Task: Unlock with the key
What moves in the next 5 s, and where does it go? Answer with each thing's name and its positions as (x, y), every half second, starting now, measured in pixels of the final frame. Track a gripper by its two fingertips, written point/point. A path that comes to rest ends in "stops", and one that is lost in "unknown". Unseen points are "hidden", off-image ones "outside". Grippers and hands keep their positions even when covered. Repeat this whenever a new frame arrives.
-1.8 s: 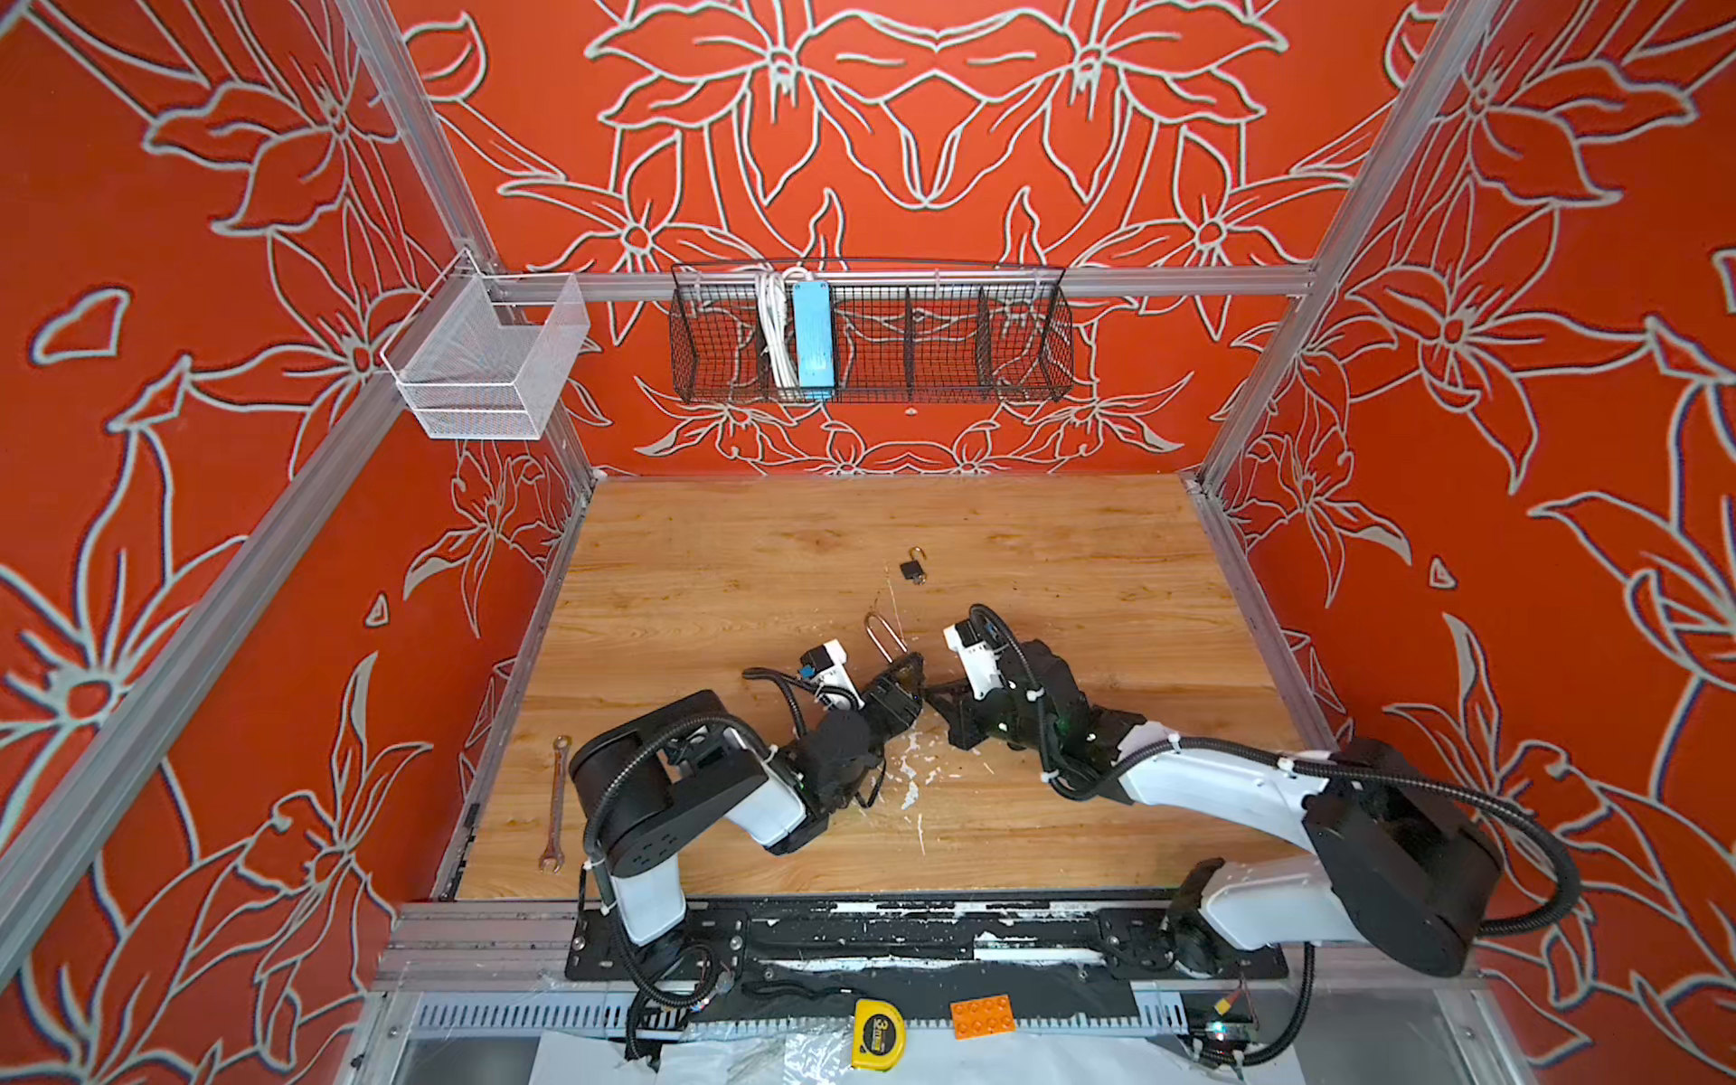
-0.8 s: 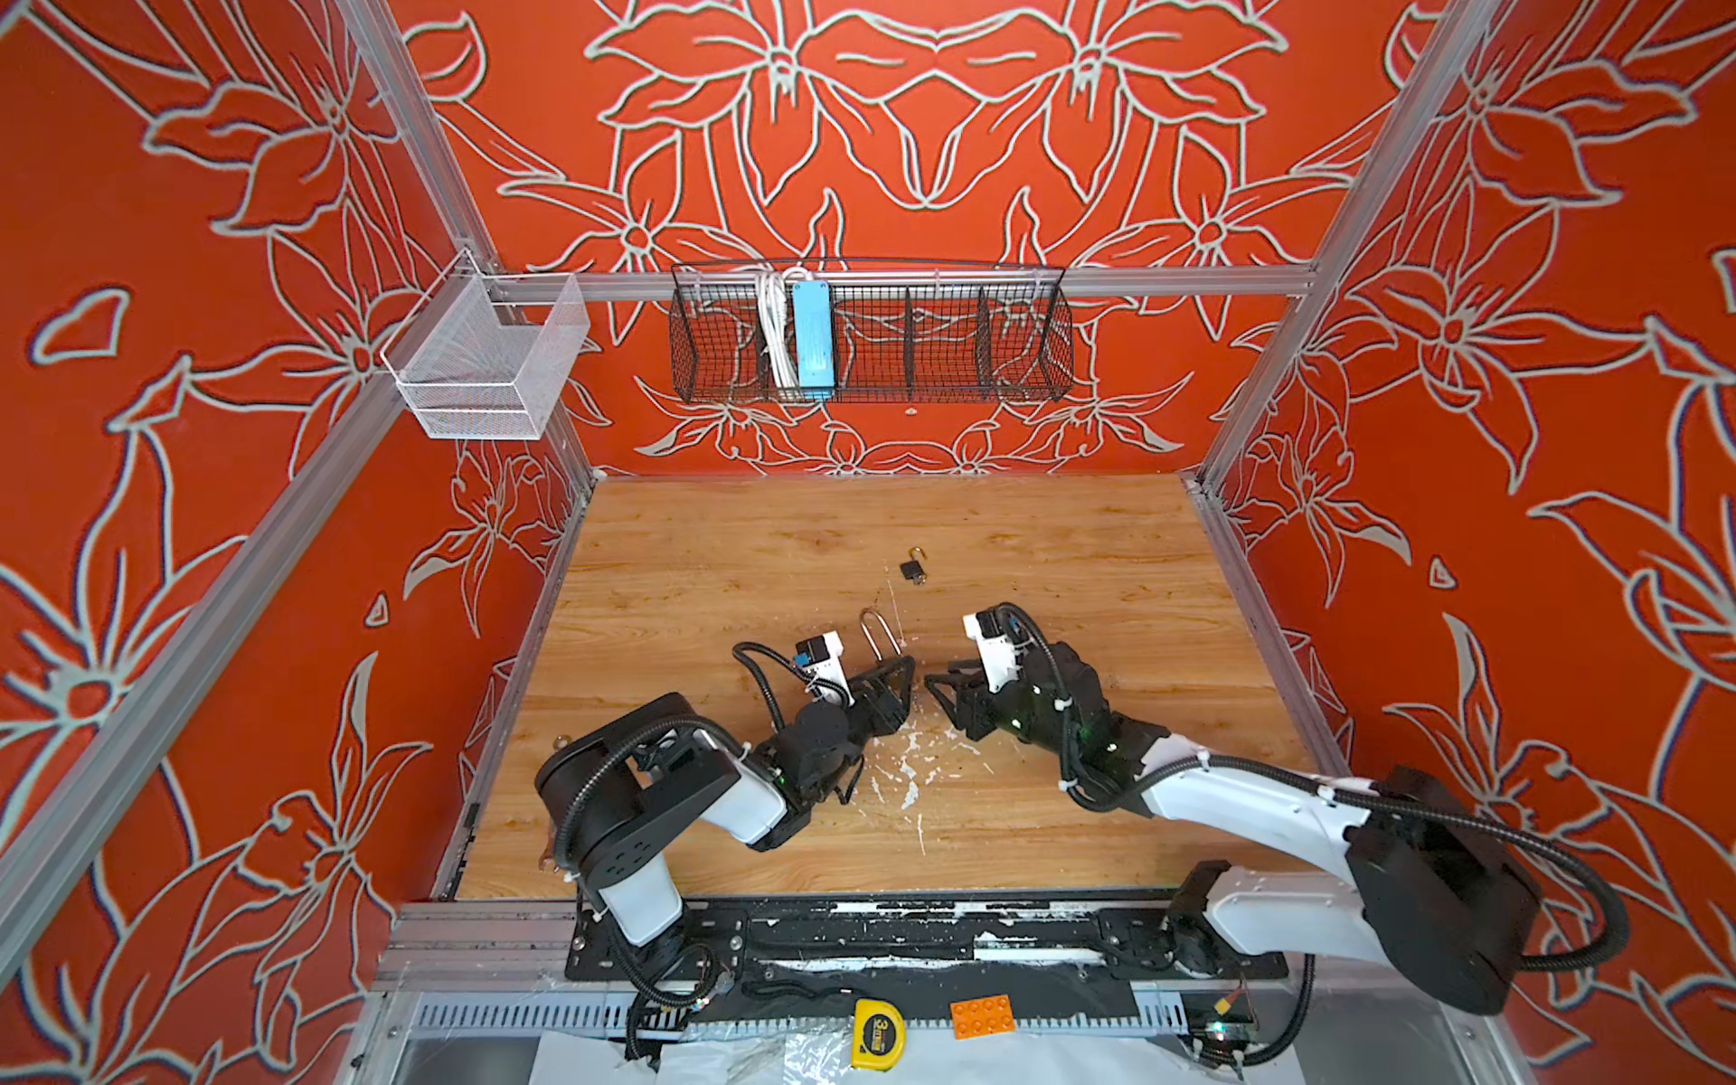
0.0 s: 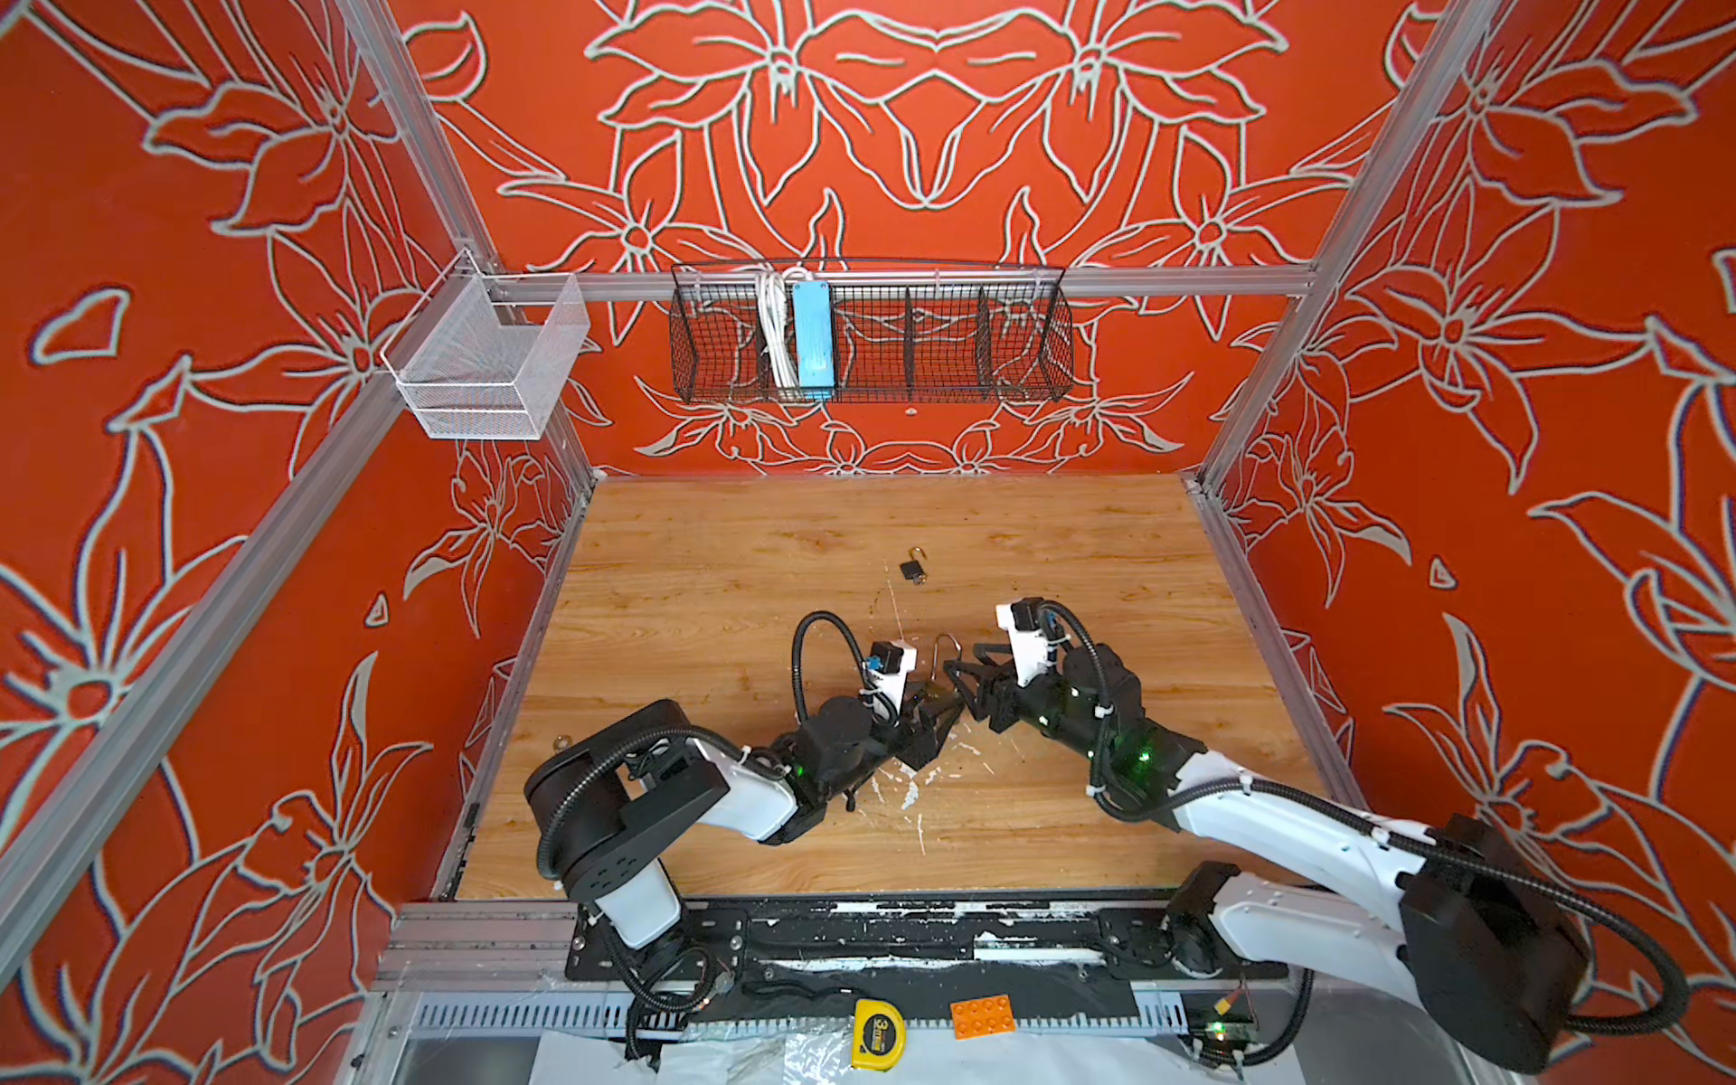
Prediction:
brass long-shackle padlock: (938, 681) (941, 681) (974, 675) (966, 700) (958, 708) (955, 708) (959, 699) (962, 694) (965, 694) (940, 671) (898, 632)
small silver key: hidden hidden (960, 719) (958, 741) (952, 751) (952, 751) (955, 743) (959, 739) (962, 741) (944, 718) (911, 681)
robot's left gripper: (931, 685)/(960, 701) (932, 685)/(962, 703) (932, 657)/(979, 711) (916, 663)/(939, 737) (929, 692)/(936, 745) (945, 688)/(947, 721) (957, 698)/(956, 724) (960, 703)/(959, 722) (963, 711)/(962, 719) (960, 688)/(962, 693) (903, 648)/(909, 649)
robot's right gripper: (945, 665)/(973, 650) (948, 665)/(952, 663) (977, 661)/(980, 660) (970, 681)/(973, 677) (960, 690)/(962, 686) (954, 692)/(956, 688) (961, 678)/(964, 675) (965, 674)/(968, 671) (970, 670)/(972, 666) (982, 656)/(1016, 633) (940, 692)/(968, 664)

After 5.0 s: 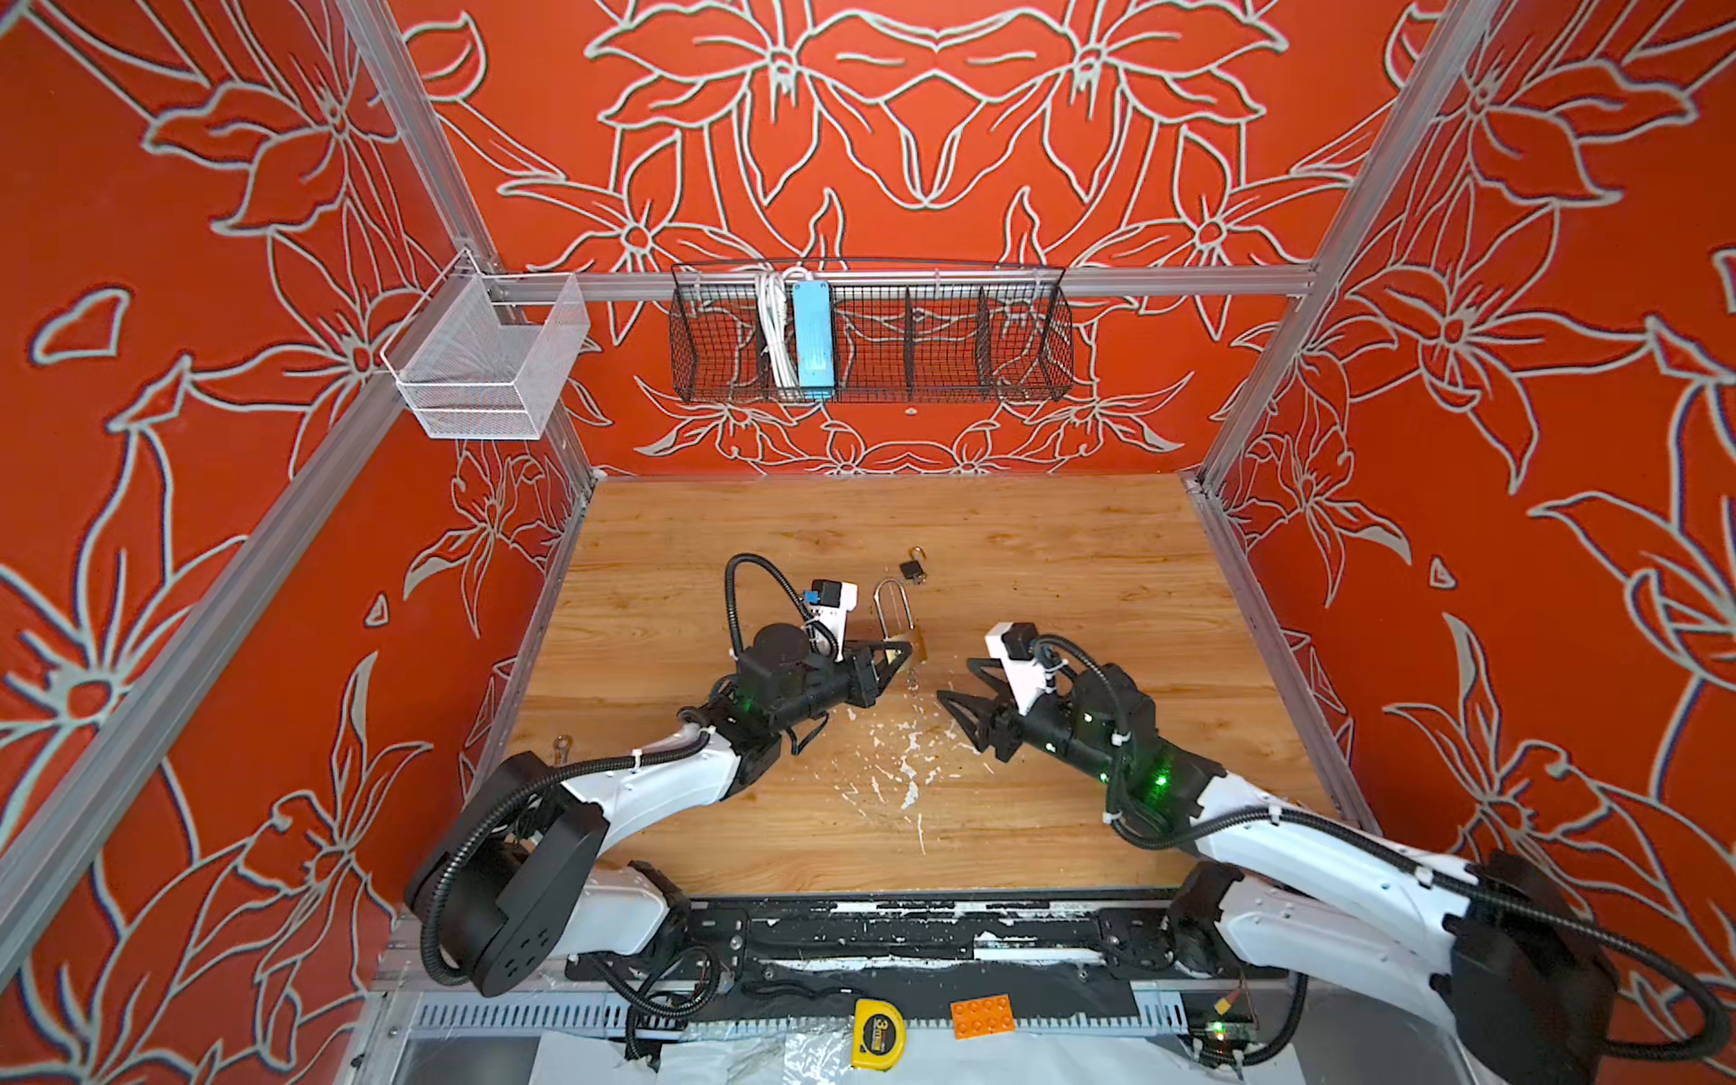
brass long-shackle padlock: (898, 632) (898, 629) (901, 628) (901, 627) (902, 626) (913, 622) (934, 619) (913, 625) (899, 632) stops
small silver key: (911, 681) (917, 678) (920, 681) (920, 680) (920, 677) (930, 674) (948, 670) (929, 673) (915, 679) stops
robot's left gripper: (903, 648)/(909, 649) (904, 644)/(910, 645) (911, 649)/(916, 650) (911, 648)/(916, 648) (912, 648)/(917, 648) (919, 643)/(924, 643) (946, 641)/(950, 641) (948, 643)/(953, 644) (893, 652)/(900, 651) (904, 658)/(910, 657) (908, 658)/(914, 657)
robot's right gripper: (940, 692)/(968, 664) (917, 701)/(939, 678) (920, 697)/(931, 685) (920, 693)/(928, 685) (921, 690)/(927, 684) (932, 682)/(934, 680) (953, 675)/(955, 673) (954, 678)/(978, 662) (932, 692)/(962, 666) (907, 702)/(933, 679) (906, 693)/(925, 677)

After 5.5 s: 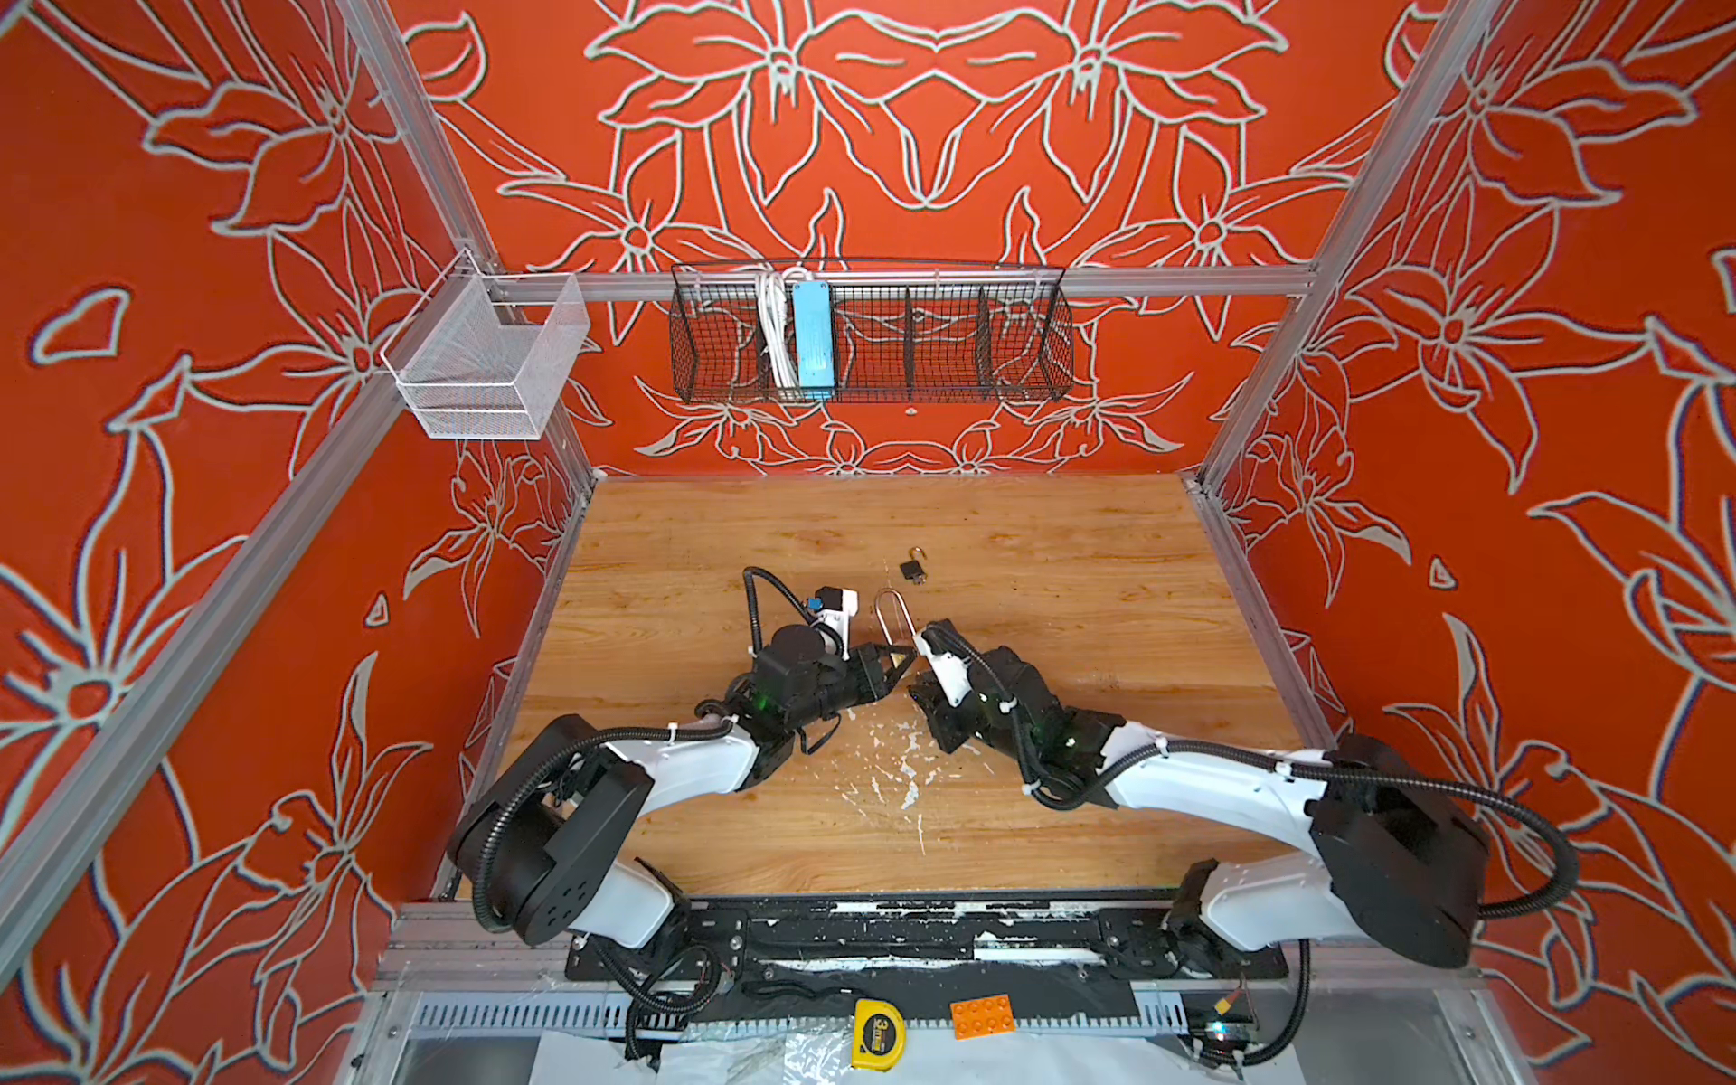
brass long-shackle padlock: (898, 637) (897, 636) (896, 633) (894, 633) (888, 635) (896, 649) (920, 670) (926, 675) (941, 684) (961, 697) (967, 710)
small silver key: (911, 684) (911, 684) (911, 684) (909, 686) (898, 689) (898, 702) (917, 722) (922, 730) (935, 741) (950, 754) (952, 767)
robot's left gripper: (907, 656)/(914, 654) (908, 656)/(914, 654) (908, 655)/(914, 654) (907, 653)/(912, 652) (891, 651)/(897, 652) (900, 675)/(905, 679) (915, 691)/(918, 697) (925, 696)/(926, 703) (936, 701)/(936, 707) (957, 720)/(956, 727) (957, 727)/(955, 734)
robot's right gripper: (909, 690)/(925, 678) (914, 686)/(924, 679) (915, 685)/(924, 678) (911, 686)/(918, 681) (908, 687)/(944, 662) (969, 652)/(1023, 633) (959, 667)/(1000, 638) (962, 672)/(995, 636) (959, 674)/(988, 639) stops

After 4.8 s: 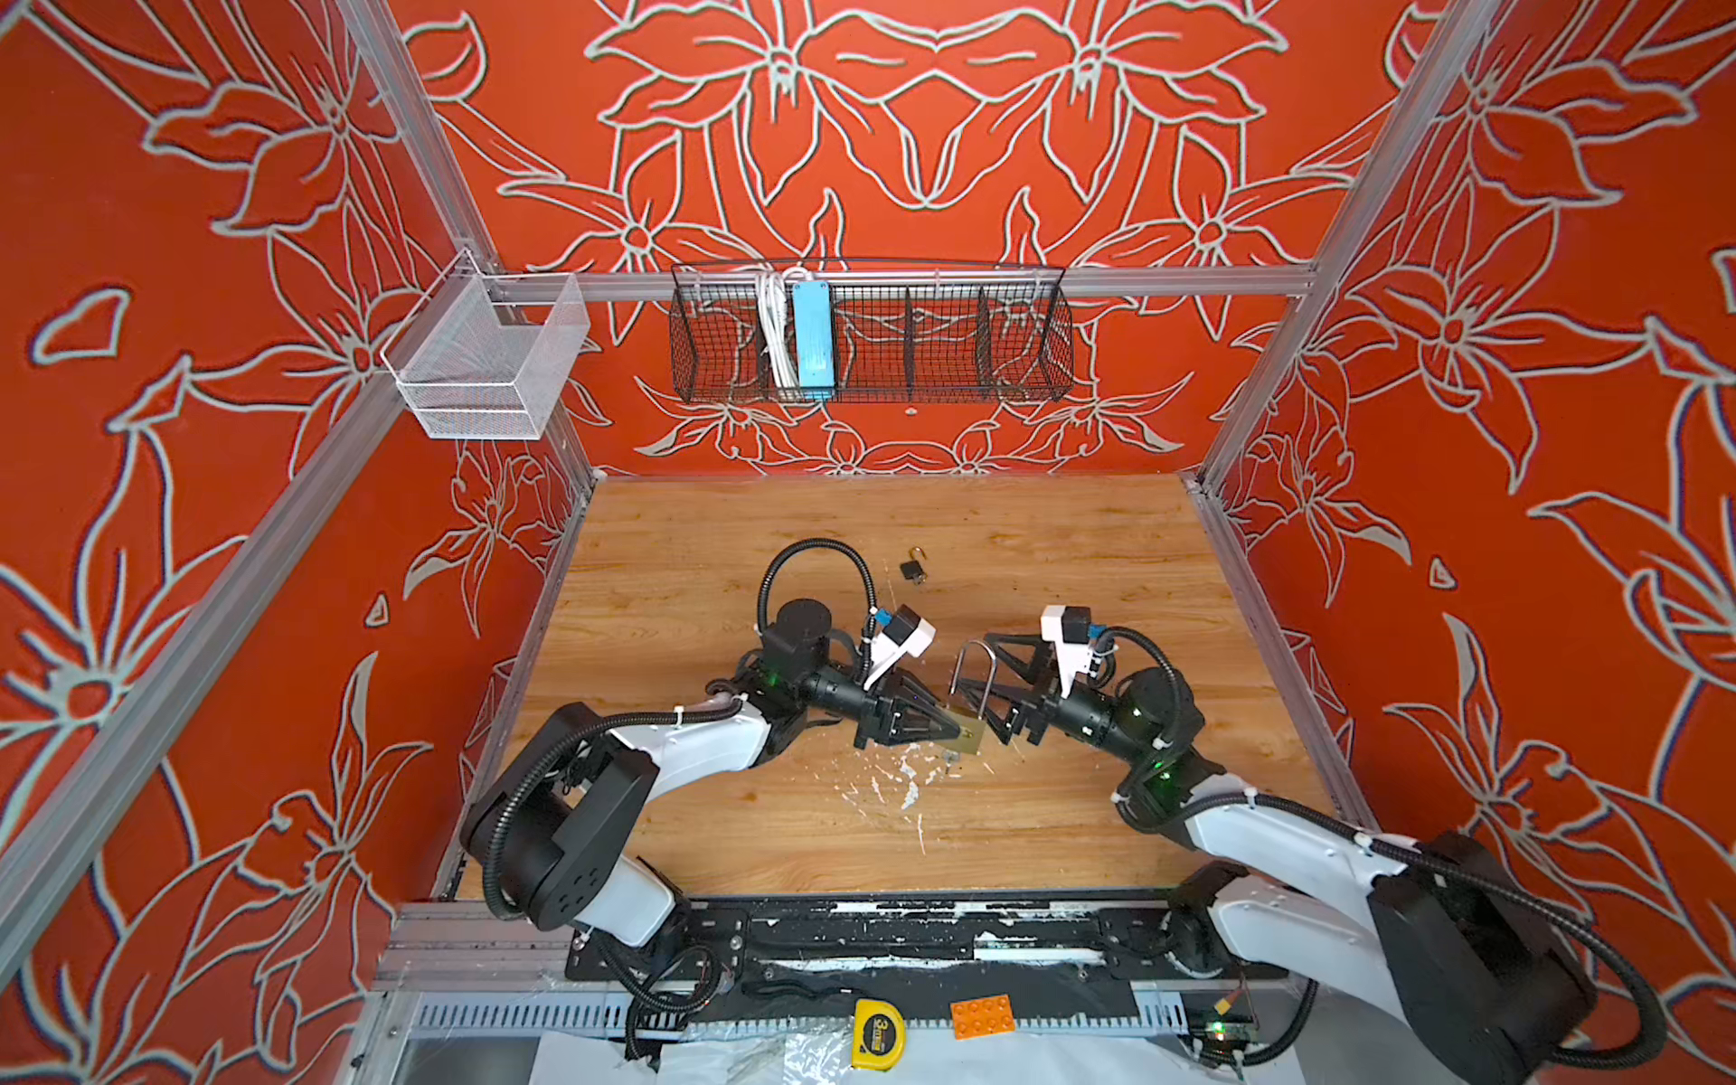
brass long-shackle padlock: (966, 705) (968, 717) (979, 712) (947, 685) (944, 684) (957, 699) (963, 694) (952, 675) (917, 662) (882, 632) (876, 593)
small silver key: (952, 762) (952, 774) (961, 767) (937, 737) (933, 738) (942, 754) (947, 746) (914, 722) hidden hidden (868, 624)
robot's left gripper: (958, 724)/(957, 732) (956, 733)/(953, 741) (966, 736)/(963, 743) (940, 705)/(944, 712) (935, 704)/(939, 711) (946, 721)/(948, 729) (950, 710)/(952, 717) (928, 686)/(934, 693) (899, 675)/(907, 681) (862, 654)/(871, 657) (861, 629)/(870, 628)
robot's right gripper: (959, 684)/(983, 642) (960, 697)/(976, 650) (960, 688)/(982, 647) (992, 653)/(1042, 638) (981, 655)/(1025, 633) (956, 679)/(984, 644) (971, 654)/(1014, 635) (984, 650)/(1036, 639) (999, 649)/(1053, 639) (961, 671)/(1009, 649) (956, 670)/(1005, 632)

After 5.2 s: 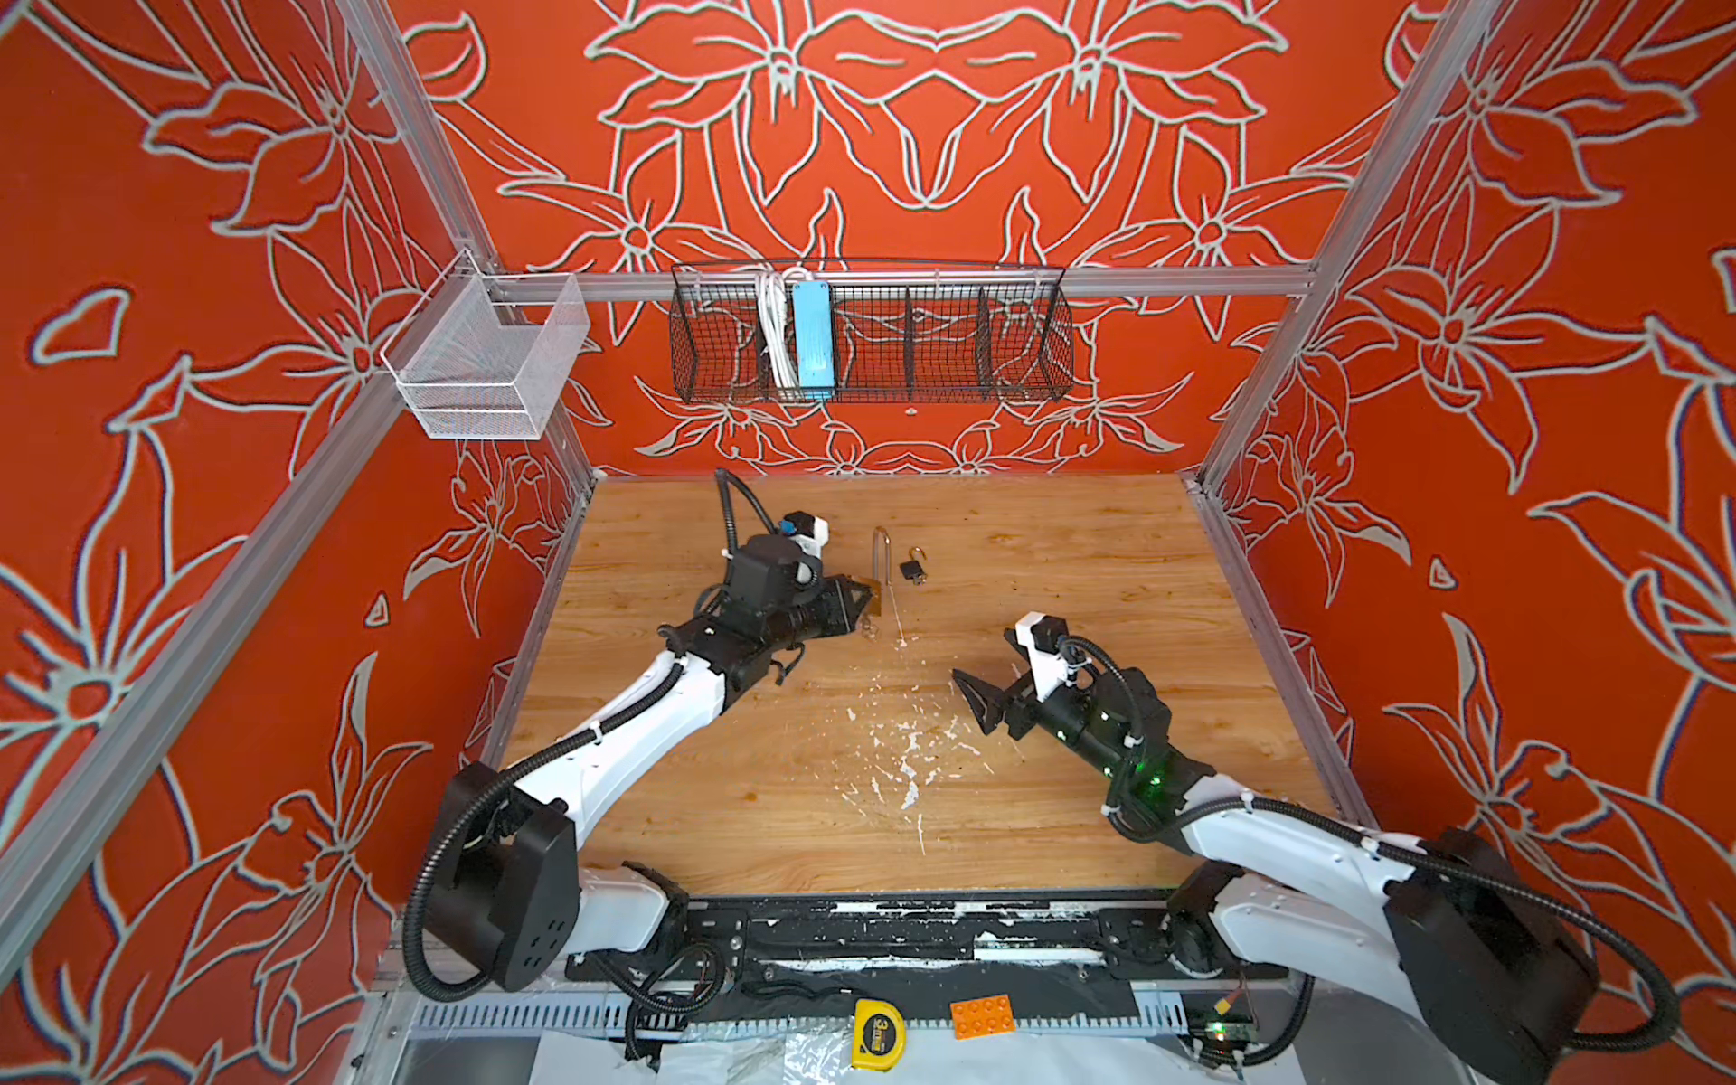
brass long-shackle padlock: (873, 578) (873, 577) (873, 576) (873, 575) (857, 578) (846, 578) stops
small silver key: (868, 624) (869, 619) (870, 615) (871, 610) (851, 609) (839, 607) stops
robot's left gripper: (858, 592)/(866, 590) (828, 580)/(835, 577) (848, 592)/(855, 588) (861, 578)/(867, 575) (843, 584)/(848, 580) (827, 579)/(840, 571) (744, 560)/(804, 554) (632, 675)/(699, 658) (668, 651)/(731, 645) (655, 655)/(719, 644) (667, 646)/(730, 639)
robot's right gripper: (954, 673)/(1003, 634) (956, 675)/(1005, 636) (958, 677)/(1007, 639) (955, 680)/(1004, 642) (952, 680)/(1000, 641) (949, 679)/(997, 640) (967, 657)/(1022, 627) (1151, 632)/(1224, 653) (1126, 661)/(1203, 672) (1100, 623)/(1170, 623) (1098, 659)/(1165, 658)

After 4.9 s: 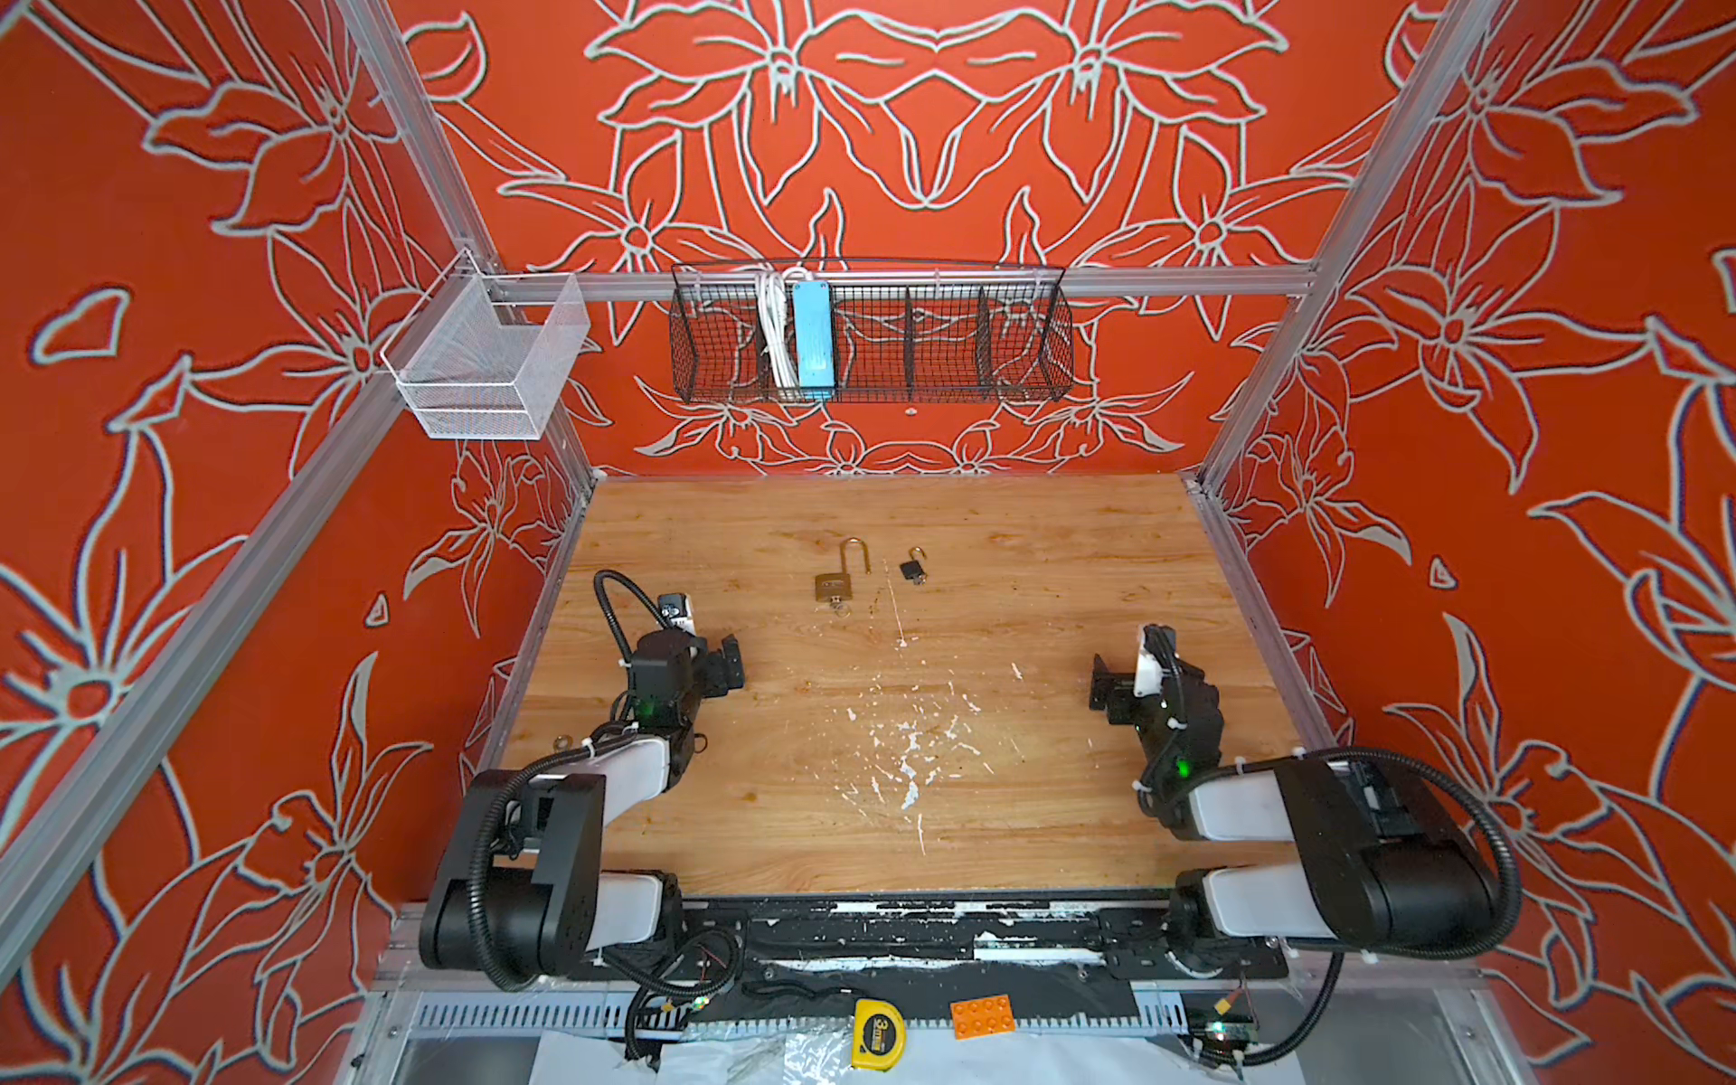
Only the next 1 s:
robot's right gripper: (1099, 656)/(1166, 656) (1083, 632)/(1147, 625) (1082, 633)/(1147, 626)

